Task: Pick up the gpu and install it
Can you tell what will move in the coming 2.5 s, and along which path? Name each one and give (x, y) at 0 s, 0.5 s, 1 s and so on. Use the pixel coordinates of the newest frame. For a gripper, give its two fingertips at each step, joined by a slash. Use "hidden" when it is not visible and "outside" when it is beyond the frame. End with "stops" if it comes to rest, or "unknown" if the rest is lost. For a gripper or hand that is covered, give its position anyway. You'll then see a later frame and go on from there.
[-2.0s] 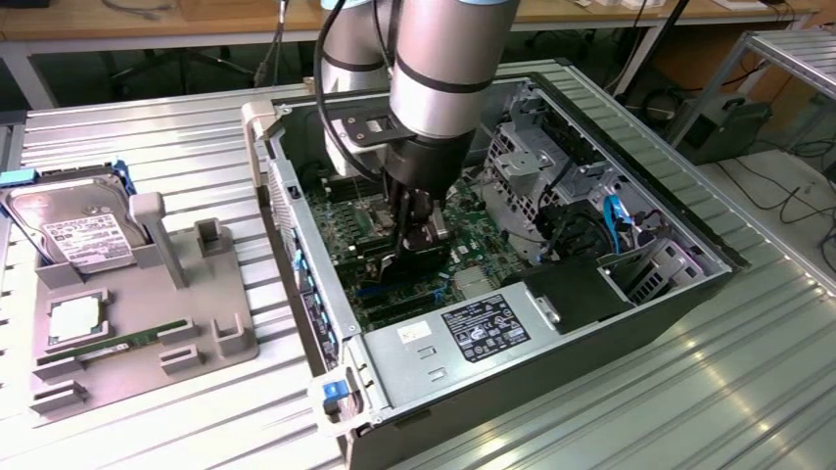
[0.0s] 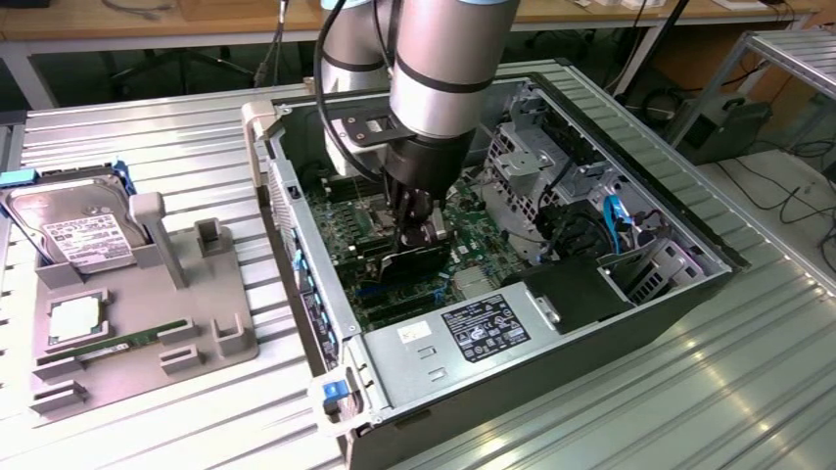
gripper: (402, 249)/(402, 249) (391, 251)/(391, 251) (389, 254)/(389, 254) stops

